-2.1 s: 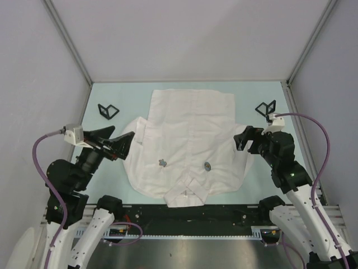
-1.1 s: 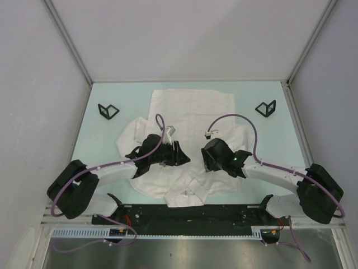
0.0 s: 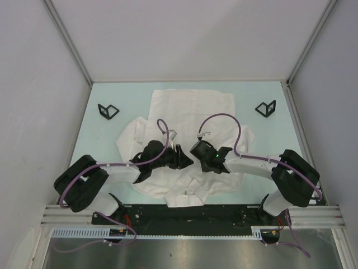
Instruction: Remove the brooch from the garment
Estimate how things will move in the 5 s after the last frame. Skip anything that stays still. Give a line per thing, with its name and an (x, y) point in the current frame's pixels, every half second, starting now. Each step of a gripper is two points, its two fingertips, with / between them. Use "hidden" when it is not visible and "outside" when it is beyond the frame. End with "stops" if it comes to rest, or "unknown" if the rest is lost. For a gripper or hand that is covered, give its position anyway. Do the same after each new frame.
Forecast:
robot's left gripper: (188, 160)/(193, 161) (189, 162)/(194, 163) (192, 162)/(197, 164) (197, 164)/(201, 165) (206, 166)/(206, 166) (206, 165)/(209, 166) (206, 164)/(210, 166) stops

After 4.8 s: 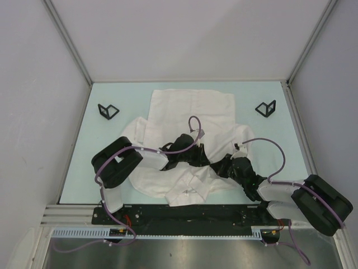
robot's left gripper: (208, 163)/(210, 163) (208, 161)/(209, 161) (205, 161)/(209, 161) (206, 160)/(206, 160) (201, 163)/(206, 164) (202, 165)/(211, 168) (207, 164)/(212, 164) (208, 164)/(212, 164) stops

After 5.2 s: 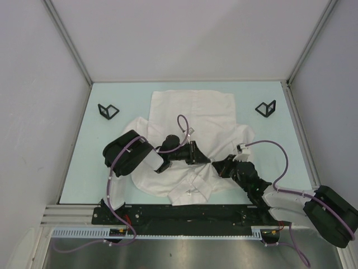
round brooch: (212, 161) (213, 162) (223, 165) (235, 167) hidden (190, 132) (182, 125) (182, 130) stops
robot's left gripper: (209, 161)/(210, 161) (206, 162)/(211, 161) (203, 158)/(211, 160) (193, 161)/(202, 163) (179, 149)/(189, 155) (168, 141)/(176, 144) (171, 132)/(177, 133) (176, 130)/(178, 131) (178, 131)/(179, 132) stops
robot's right gripper: (213, 162)/(213, 162) (214, 164)/(214, 164) (226, 168)/(226, 168) (242, 168)/(242, 168) (237, 161)/(237, 161) (189, 129)/(189, 129) (183, 125)/(183, 125) (186, 129)/(186, 129) (185, 130)/(185, 130) (184, 130)/(185, 130) (181, 134)/(183, 132)

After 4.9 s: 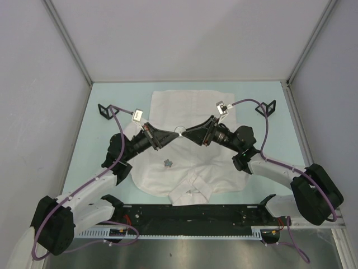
robot's left gripper: (178, 134)/(178, 134) (178, 134)/(178, 134) (178, 135)/(178, 135) (177, 135)/(177, 135) (178, 135)/(178, 135) (177, 136)/(177, 136) (177, 138)/(177, 138) (180, 141)/(180, 141) (178, 129)/(178, 129) (174, 134)/(174, 134) (162, 110)/(162, 110)
robot's right gripper: (183, 132)/(184, 130) (180, 134)/(181, 133) (180, 135)/(180, 134) (179, 135)/(179, 135) (180, 135)/(180, 134) (180, 135)/(180, 134) (181, 133)/(183, 132) (190, 136)/(197, 134) (199, 139)/(206, 143) (193, 132)/(199, 136) (221, 125)/(227, 129)

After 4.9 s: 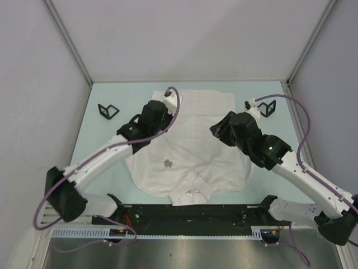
robot's left gripper: (166, 116)/(166, 116) (143, 101)/(143, 101) (122, 100)/(122, 100) (117, 101)/(117, 101) (111, 103)/(111, 103) (110, 105)/(110, 105) (110, 109)/(110, 109) (110, 111)/(110, 111) (109, 110)/(109, 110) stops
robot's right gripper: (212, 128)/(218, 132) (226, 128)/(233, 131) (220, 134)/(227, 136) stops

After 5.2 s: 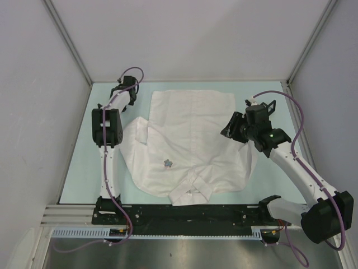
robot's left gripper: (107, 109)/(112, 111) (112, 94)/(126, 94) (152, 134)/(161, 136) (163, 161)/(166, 161) (167, 160)/(168, 160) (155, 163)/(162, 161) (149, 167)/(156, 163) (147, 170)/(155, 166) (148, 170)/(156, 166) (152, 170)/(159, 167) (155, 167)/(162, 164)
robot's right gripper: (222, 132)/(229, 135) (224, 134)/(231, 136) (185, 160)/(193, 159) (176, 161)/(179, 161) (170, 162)/(173, 162) (168, 166)/(175, 163) (165, 168)/(172, 162) (167, 165)/(171, 162) (168, 161)/(168, 161) (170, 163)/(171, 163) (174, 166)/(175, 166)

